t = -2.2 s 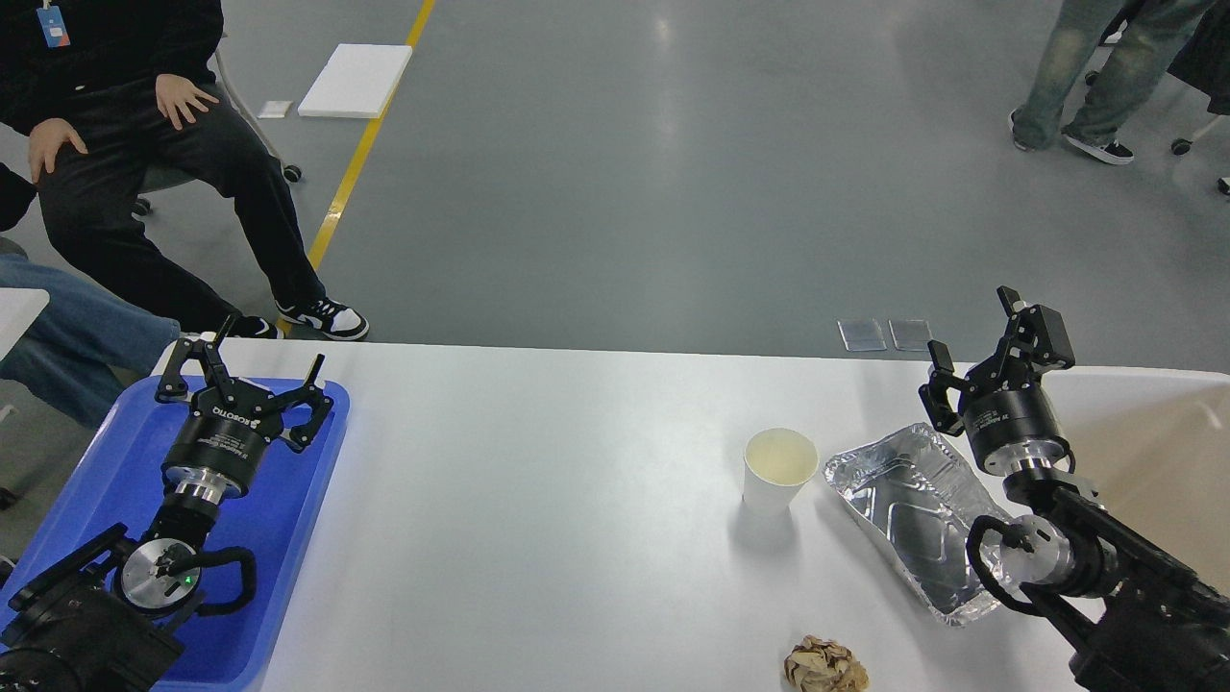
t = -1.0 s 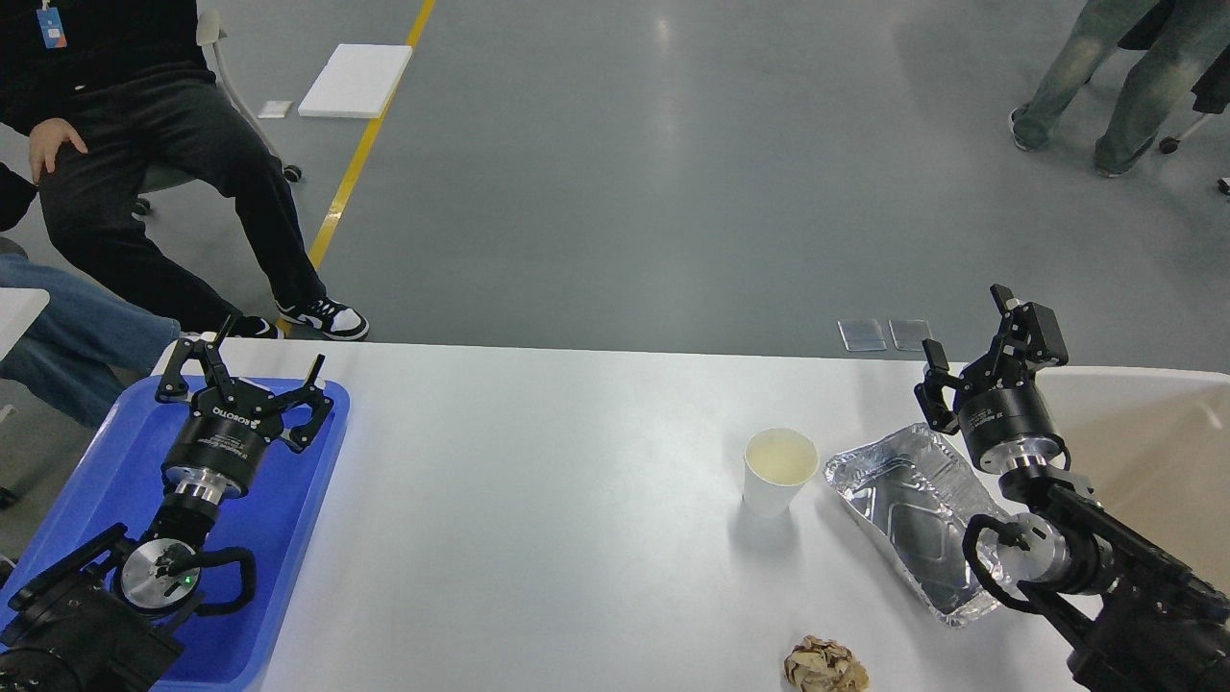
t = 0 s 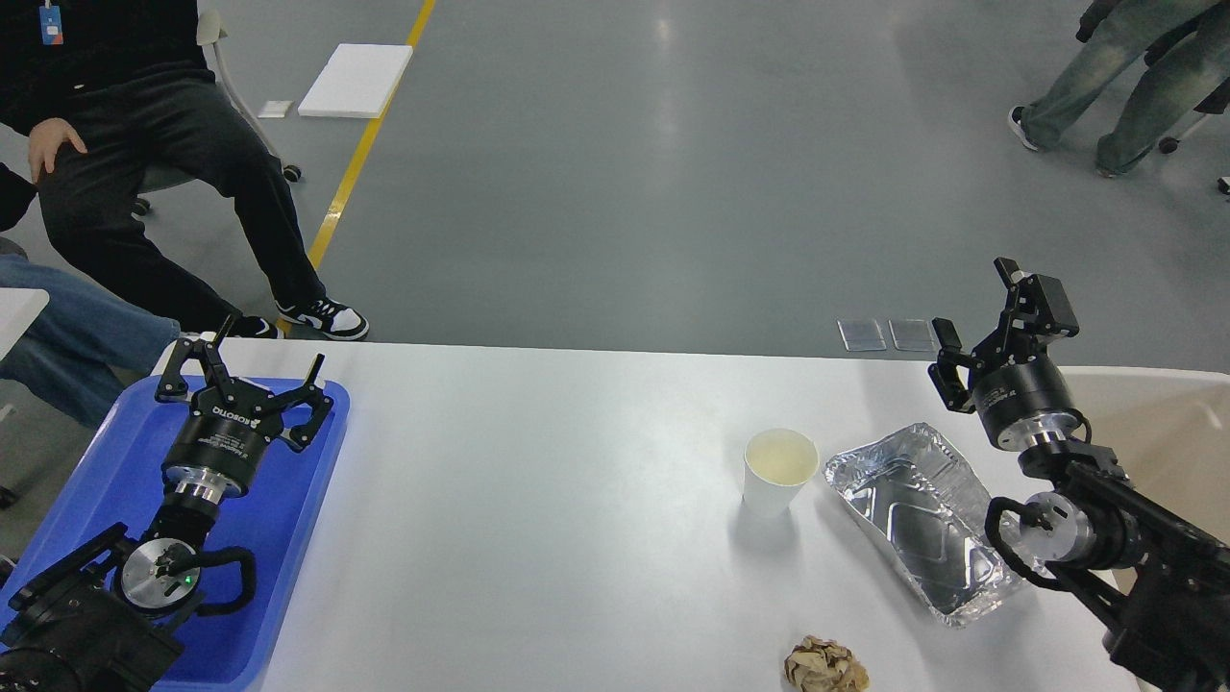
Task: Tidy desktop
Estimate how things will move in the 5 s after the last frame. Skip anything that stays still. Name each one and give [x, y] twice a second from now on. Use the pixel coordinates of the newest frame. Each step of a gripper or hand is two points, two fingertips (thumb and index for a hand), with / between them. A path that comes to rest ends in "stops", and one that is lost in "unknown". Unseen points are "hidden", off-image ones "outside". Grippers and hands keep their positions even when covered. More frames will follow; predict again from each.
hand on the right: outside outside outside outside outside [169, 111]/[181, 131] [169, 111]/[181, 133] [169, 111]/[181, 133] [172, 111]/[196, 126] [178, 106]/[209, 119] [183, 99]/[205, 119]
robot's right gripper: [1017, 263]/[957, 315] [1009, 226]/[981, 289] [978, 214]/[985, 277] [877, 298]/[932, 338] [888, 359]/[972, 351] [804, 338]/[888, 316] [726, 335]/[804, 327] [740, 336]/[814, 333] [809, 370]/[884, 364] [817, 392]/[892, 391] [785, 406]/[857, 401]

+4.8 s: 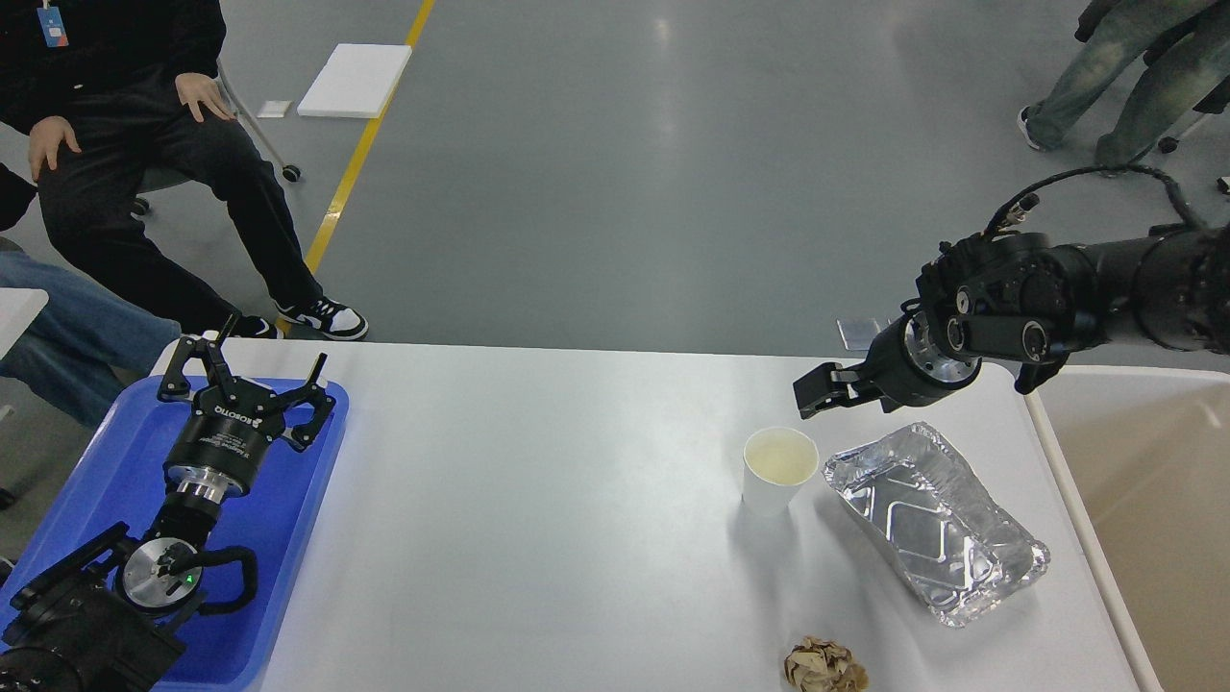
white paper cup: [776, 473] [776, 473] [776, 473] [776, 473] [776, 473] [771, 473] [776, 460] [839, 385] [880, 329] [928, 313] [1070, 319]
hand on the left: [81, 152]/[52, 171] [84, 150]/[57, 168] [79, 152]/[52, 173] [80, 152]/[52, 173] [81, 152]/[52, 173] [81, 154]/[52, 173] [83, 154]/[52, 173] [83, 154]/[52, 173] [81, 152]/[52, 173] [82, 151]/[52, 173] [56, 139]/[47, 159]
hand on the right: [181, 100]/[200, 121] [185, 98]/[212, 115] [156, 100]/[204, 117] [162, 102]/[209, 117] [170, 99]/[212, 114] stops
robot's right gripper: [800, 391]/[873, 387] [769, 425]/[839, 420] [769, 438]/[838, 435] [761, 442]/[828, 440] [779, 445]/[790, 445] [786, 451]/[786, 451] [790, 440]/[790, 440] [849, 364]/[849, 364] [885, 305]/[885, 305] [922, 281]/[922, 281] [1086, 287]/[1086, 287]

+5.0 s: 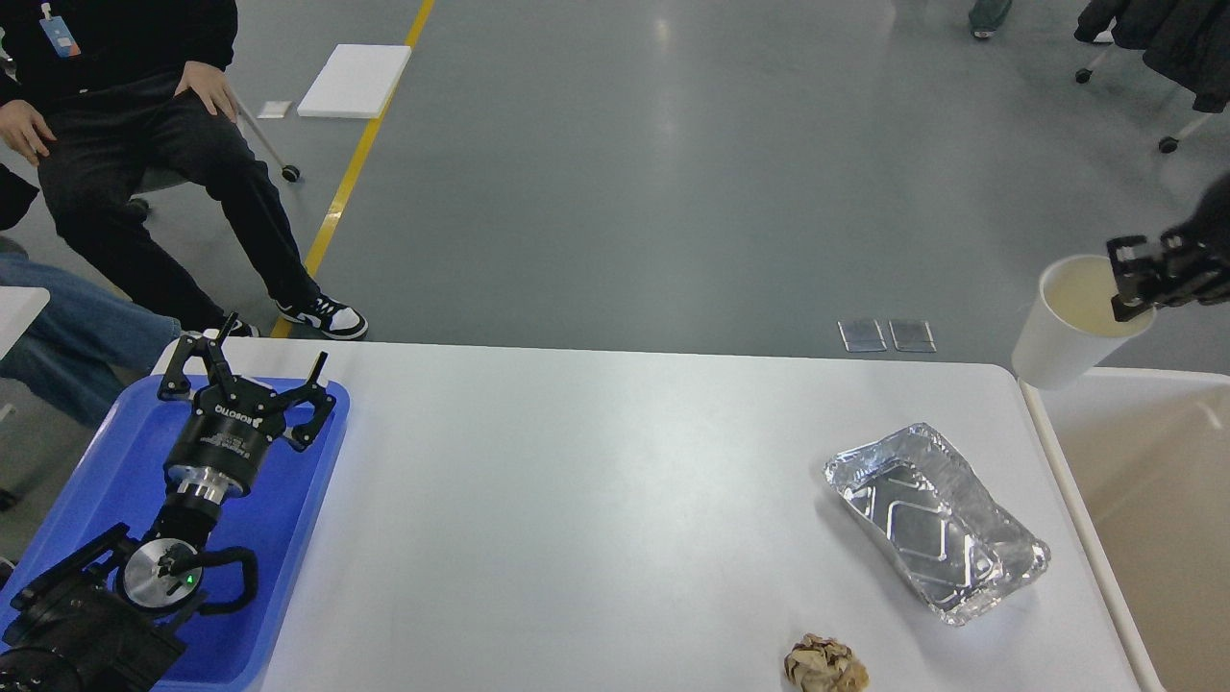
white paper cup: [1080, 319] [1193, 396] hidden hidden hidden hidden hidden hidden hidden hidden hidden
hand on the left: [54, 138]/[46, 158] outside outside outside [79, 96]/[85, 110] [94, 96]/[97, 110] stops
hand on the right: [177, 92]/[213, 113] [191, 56]/[206, 69] [198, 50]/[213, 63] [182, 47]/[195, 61] [169, 46]/[180, 60] stops
robot's right gripper: [1102, 291]/[1102, 291] outside outside outside outside outside outside outside outside [1197, 254]/[1188, 331] [1114, 252]/[1160, 314]

